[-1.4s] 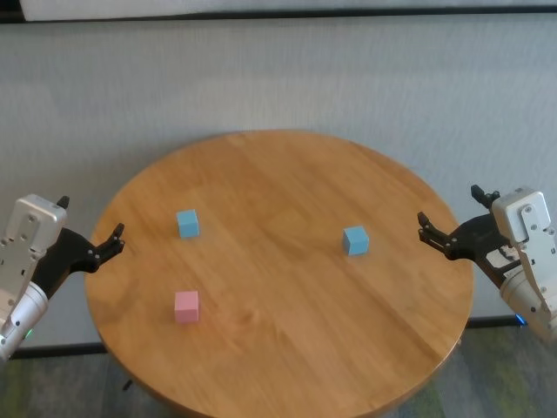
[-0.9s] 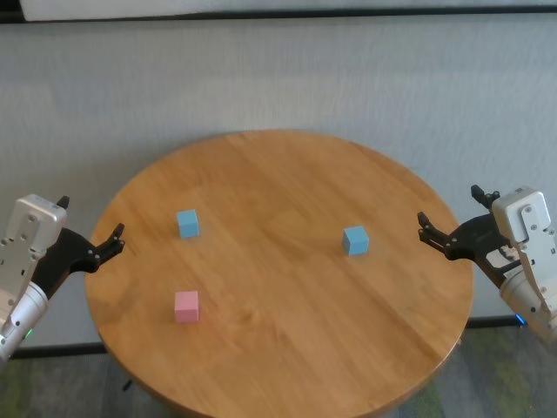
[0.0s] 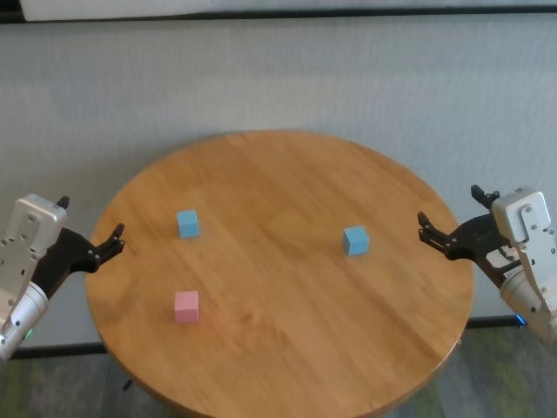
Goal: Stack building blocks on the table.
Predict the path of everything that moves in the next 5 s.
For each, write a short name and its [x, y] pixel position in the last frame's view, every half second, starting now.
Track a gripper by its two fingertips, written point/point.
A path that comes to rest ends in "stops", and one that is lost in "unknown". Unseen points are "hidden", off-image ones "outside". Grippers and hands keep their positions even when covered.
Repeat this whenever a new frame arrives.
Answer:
robot's left gripper: [62, 198]/[113, 223] [62, 198]/[113, 223] [74, 189]/[124, 219] [122, 185]/[167, 228] [143, 203]/[185, 246] [131, 214]/[173, 248] [131, 229]/[172, 260] [140, 252]/[181, 282] [149, 271]/[188, 301] [159, 281]/[196, 311] [160, 283]/[196, 312]

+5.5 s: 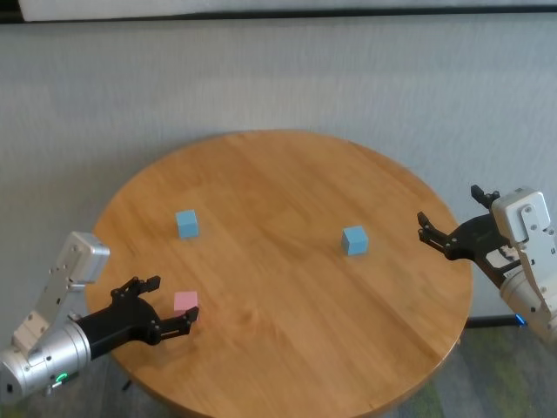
pink cube: [186, 307] [186, 307] [186, 307] [186, 307] [186, 307] [186, 307] [185, 305] [185, 285] [187, 261] [214, 256] [258, 264]
robot's left gripper: [158, 282]/[194, 310] [162, 281]/[197, 309] [171, 285]/[205, 314] [175, 290]/[208, 319] [175, 291]/[207, 320] [175, 291]/[205, 317] [178, 293]/[201, 312] [176, 290]/[195, 306] [177, 259]/[196, 275] [203, 227]/[221, 245] [250, 242]/[267, 262]

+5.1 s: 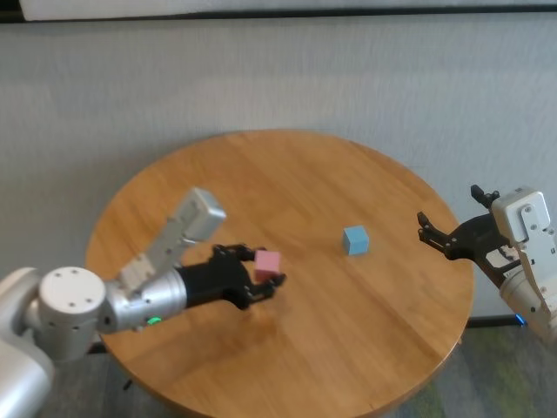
pink cube: [267, 266] [282, 276] [269, 261] [244, 262] [252, 270] [264, 281] [268, 286] stops
robot's left gripper: [258, 247]/[275, 268] [282, 261]/[297, 282] [269, 251]/[286, 270] [243, 249]/[261, 266] [252, 261]/[268, 278] [261, 269]/[278, 287] [265, 274]/[282, 292] [265, 270]/[286, 293] [243, 243]/[272, 272] [167, 211]/[205, 236] [106, 208]/[148, 228]

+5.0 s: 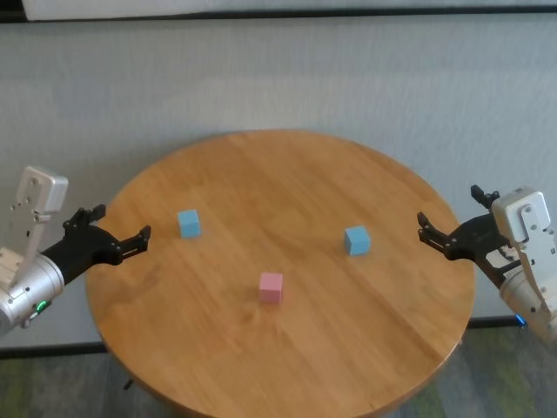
robot's left gripper: [106, 208]/[148, 228] [111, 209]/[153, 229] [116, 209]/[158, 229] stops
robot's right gripper: [413, 221]/[461, 197] [382, 236]/[429, 215] [359, 245]/[405, 226] [352, 244]/[397, 228] [338, 244]/[383, 229] [333, 244]/[377, 229] [330, 241]/[374, 226] [328, 237]/[372, 224] [328, 239]/[371, 226] [328, 243]/[372, 230] [332, 246]/[373, 233]

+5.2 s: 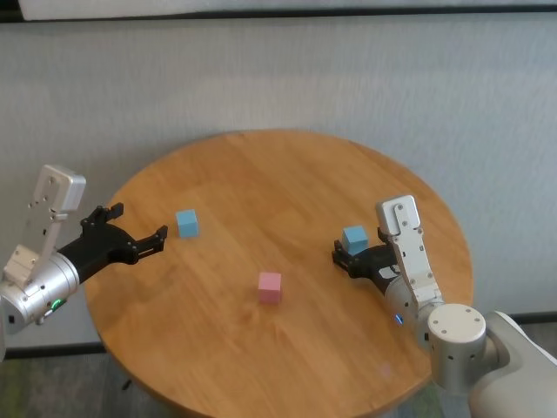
blue cube: [355, 240] [355, 240] [355, 239] [319, 229] [296, 248] [283, 266] [276, 266] [272, 269] stops
robot's right gripper: [334, 246]/[372, 234] [341, 243]/[366, 235] [338, 239]/[354, 233] [309, 239]/[325, 231] [283, 258]/[298, 248] [272, 274]/[286, 263] [265, 276]/[279, 266] [259, 280]/[273, 269] stops

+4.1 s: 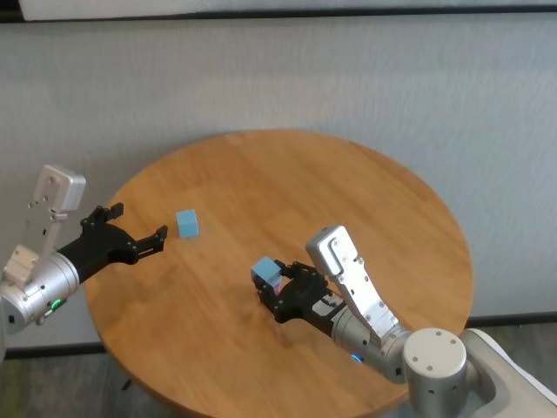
robot's left gripper: [119, 208]/[160, 229] [119, 208]/[160, 229] [119, 208]/[160, 229] [119, 208]/[160, 229] [119, 208]/[160, 229] [119, 208]/[160, 229] [119, 208]/[160, 229] [119, 208]/[160, 229] [121, 205]/[162, 226] [132, 189]/[172, 217] [135, 186]/[173, 217]
robot's right gripper: [255, 282]/[269, 271] [254, 280]/[268, 269] [256, 278]/[270, 267] [257, 277]/[271, 266] [256, 278]/[271, 267] [251, 280]/[274, 262] [255, 262]/[292, 237] [299, 226]/[341, 206] [335, 218]/[378, 200] stops

